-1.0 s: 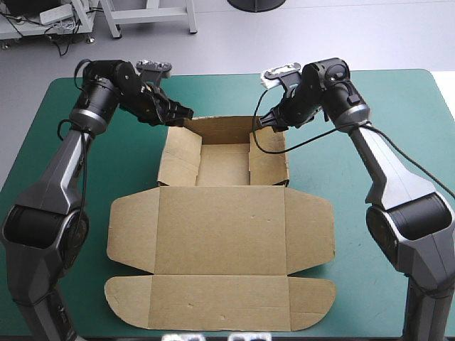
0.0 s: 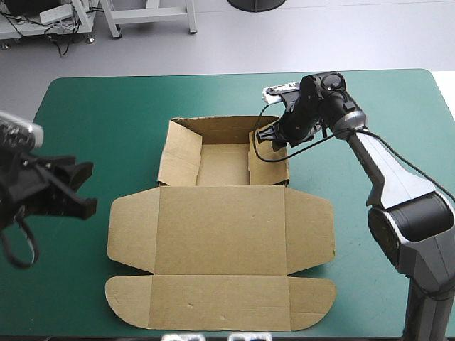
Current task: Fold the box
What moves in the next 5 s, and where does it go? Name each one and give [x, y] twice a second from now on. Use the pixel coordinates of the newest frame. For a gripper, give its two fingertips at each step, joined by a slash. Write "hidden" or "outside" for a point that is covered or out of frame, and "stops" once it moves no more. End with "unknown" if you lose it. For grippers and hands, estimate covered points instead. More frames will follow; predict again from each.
brown cardboard box: [222, 227] [231, 227] [247, 226] [335, 199] [401, 196] [405, 200] stops
left gripper: [74, 158]/[92, 165] [57, 220]/[74, 228] [56, 257]/[73, 265] [57, 256]/[74, 263] [56, 250]/[73, 257] [55, 246]/[72, 254] [56, 249]/[73, 256] [58, 250]/[71, 256] [81, 263]/[91, 268] [99, 274]/[108, 278] [103, 275]/[111, 280]
right gripper: [274, 149]/[286, 145] [277, 151]/[287, 147] [288, 151]/[293, 149] [334, 141]/[339, 141] outside outside outside [446, 141]/[454, 146] [426, 213]/[434, 215] [408, 267]/[415, 267] [406, 278]/[413, 278]

